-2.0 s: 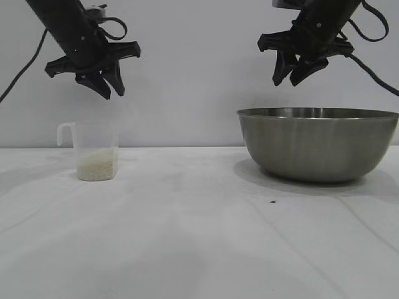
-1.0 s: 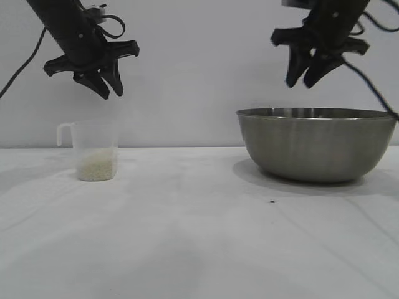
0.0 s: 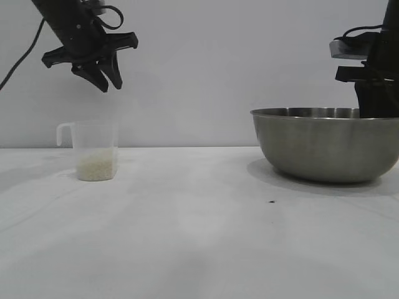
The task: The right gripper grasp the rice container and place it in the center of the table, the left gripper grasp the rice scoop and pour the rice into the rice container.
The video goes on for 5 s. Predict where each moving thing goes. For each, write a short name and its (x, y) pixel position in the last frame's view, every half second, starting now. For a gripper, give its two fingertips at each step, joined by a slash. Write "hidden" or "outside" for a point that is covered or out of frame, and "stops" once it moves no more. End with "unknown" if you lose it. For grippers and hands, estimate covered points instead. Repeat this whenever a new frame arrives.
stainless steel bowl: (331, 143) (331, 143) (328, 144) (292, 149) (250, 153) stops
clear plastic measuring cup: (94, 150) (94, 150) (94, 150) (94, 150) (94, 150) (94, 150) (94, 150) (94, 150) (94, 150) (94, 150) (103, 145)
left gripper: (105, 92)/(119, 88) (104, 92)/(118, 88) (104, 92)/(118, 88) (104, 92)/(118, 89) (104, 90)/(118, 87) (103, 78)/(117, 76) (97, 66)/(111, 63) (66, 65)/(83, 65) (40, 92)/(56, 93) (42, 134)/(52, 134) (71, 137)/(78, 135)
right gripper: (367, 131)/(387, 131) (363, 108)/(383, 108) (381, 119)/(396, 118) (353, 138)/(362, 138) (311, 119)/(325, 120) (311, 82)/(332, 83) outside outside outside outside outside

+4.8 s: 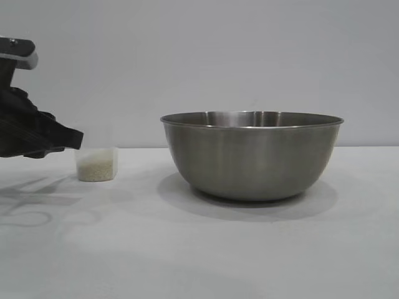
clear plastic measuring cup: (94, 150) (117, 136) (141, 114) (176, 75) (221, 75) (232, 75) (180, 65) (104, 89) (93, 129) (96, 149) (97, 156)
left gripper: (59, 146)/(65, 145) (89, 122)/(97, 121) (123, 90)/(131, 87) (173, 44)/(180, 37) (232, 43)/(241, 35) (246, 45)/(258, 37) (185, 41)/(195, 38) (83, 76)/(92, 75) (67, 120)/(76, 118) (68, 136)/(76, 135) (50, 156)/(64, 155)

